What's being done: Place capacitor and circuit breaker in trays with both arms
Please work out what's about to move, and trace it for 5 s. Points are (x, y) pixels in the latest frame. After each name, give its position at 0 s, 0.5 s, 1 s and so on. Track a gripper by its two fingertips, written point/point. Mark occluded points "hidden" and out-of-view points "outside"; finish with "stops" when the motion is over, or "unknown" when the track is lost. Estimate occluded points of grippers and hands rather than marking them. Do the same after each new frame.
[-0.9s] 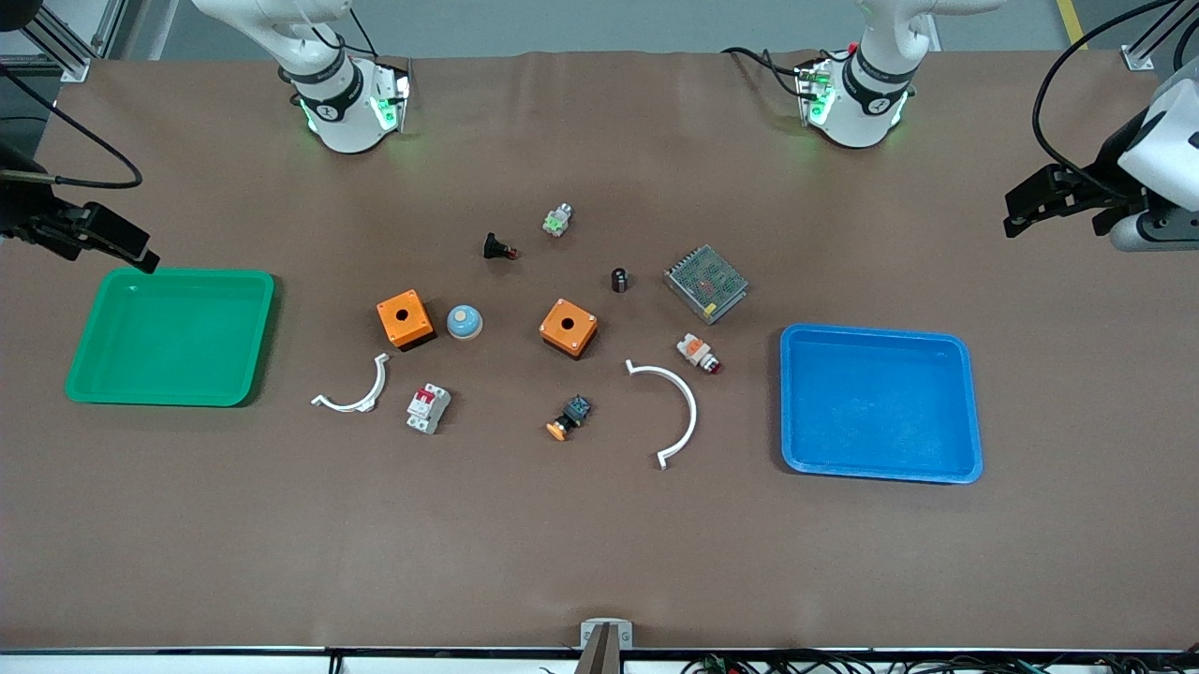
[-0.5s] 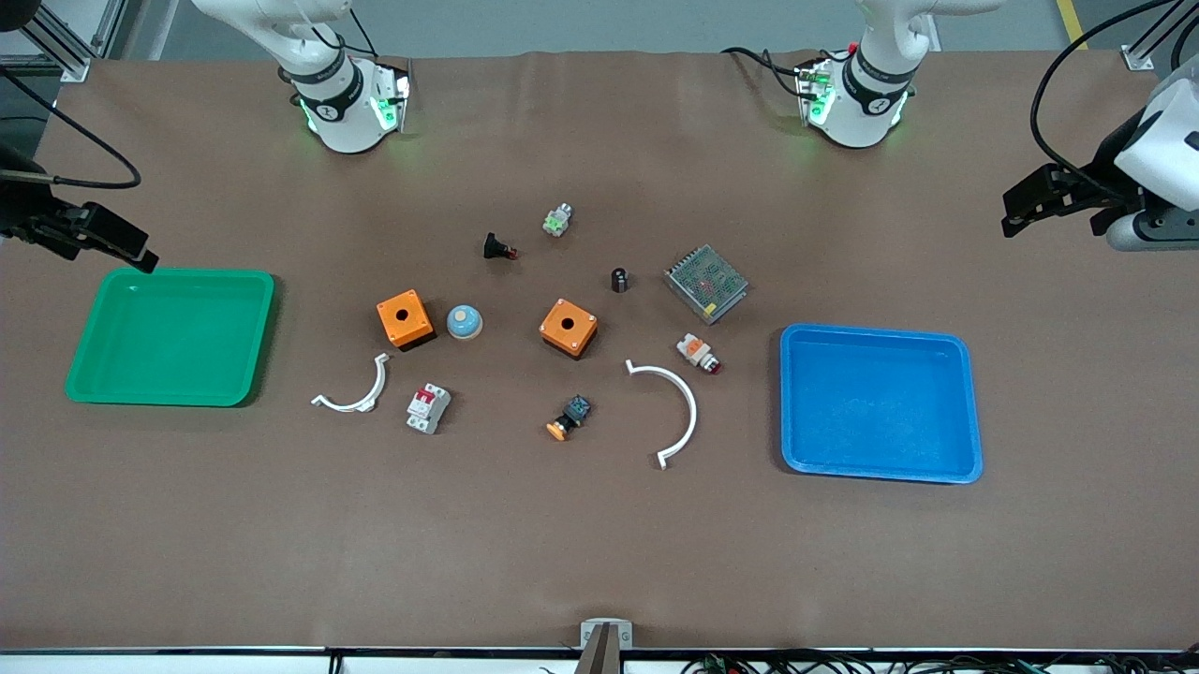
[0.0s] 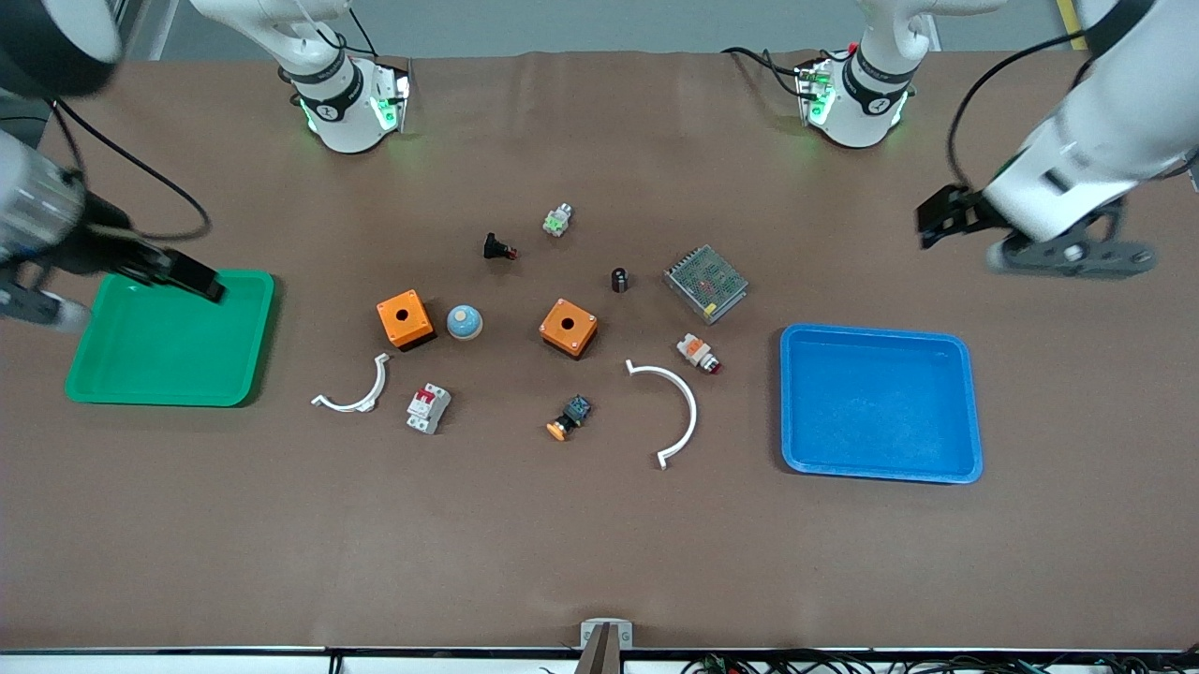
white and red circuit breaker: (427, 408) (427, 408) (427, 408) (427, 408) (330, 392) (241, 363) (208, 343) (194, 334) stops
small black capacitor: (618, 279) (618, 279) (618, 279) hidden hidden hidden hidden hidden (879, 388) stops
robot's left gripper: (924, 244)/(1002, 249) (747, 307)/(808, 304) (634, 294)/(678, 283) (611, 293)/(640, 278) (612, 284)/(629, 274) (641, 310)/(655, 300) (795, 362)/(811, 351) (890, 379)/(906, 369) (873, 391)/(888, 382) (889, 410)/(925, 391) (1004, 354)/(1078, 337)
robot's right gripper: (162, 282)/(224, 298) (306, 373)/(356, 395) (384, 401)/(426, 424) (418, 402)/(437, 413) (335, 395)/(354, 403) (214, 356)/(234, 357) (172, 337)/(192, 335) (167, 339)/(197, 334) (112, 357)/(169, 347) (110, 360)/(175, 354) (87, 322)/(160, 323)

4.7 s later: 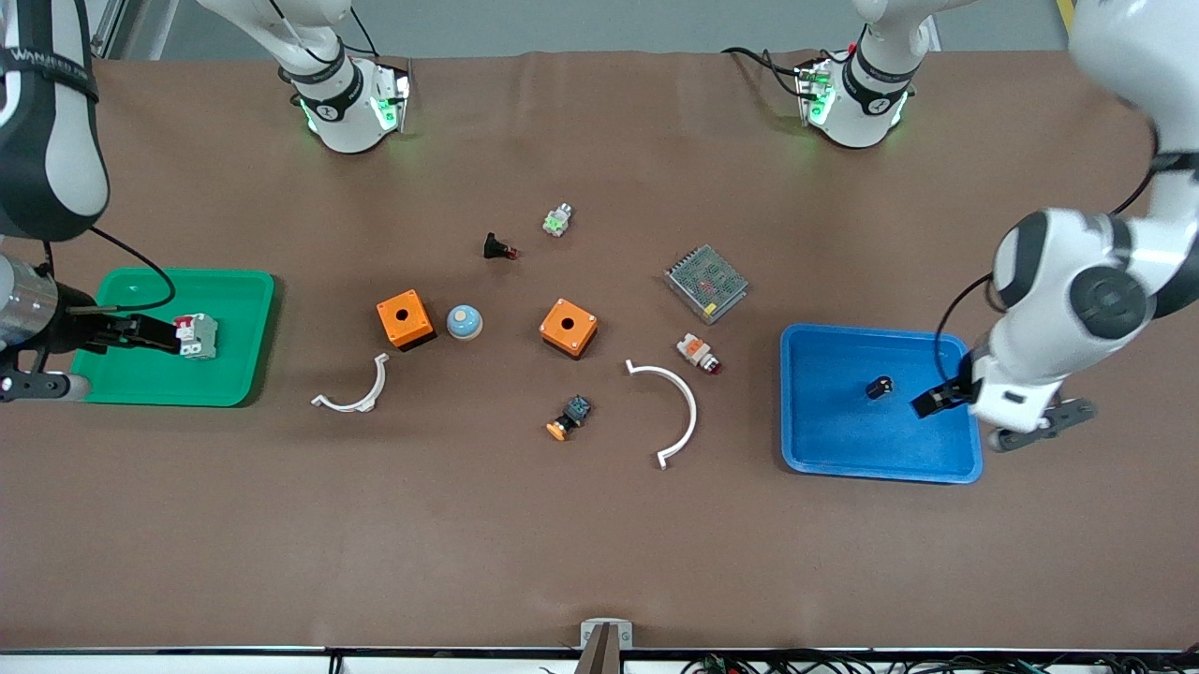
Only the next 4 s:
robot's left gripper: (921, 412)/(971, 390) (1008, 309)/(1089, 297) (1006, 232)/(1088, 227) (1003, 223)/(1086, 218) (1001, 220)/(1083, 216) stops
robot's right gripper: (107, 348)/(175, 347) (71, 312)/(148, 314) (44, 277)/(117, 284) (52, 272)/(124, 280) (41, 267)/(115, 274) stops

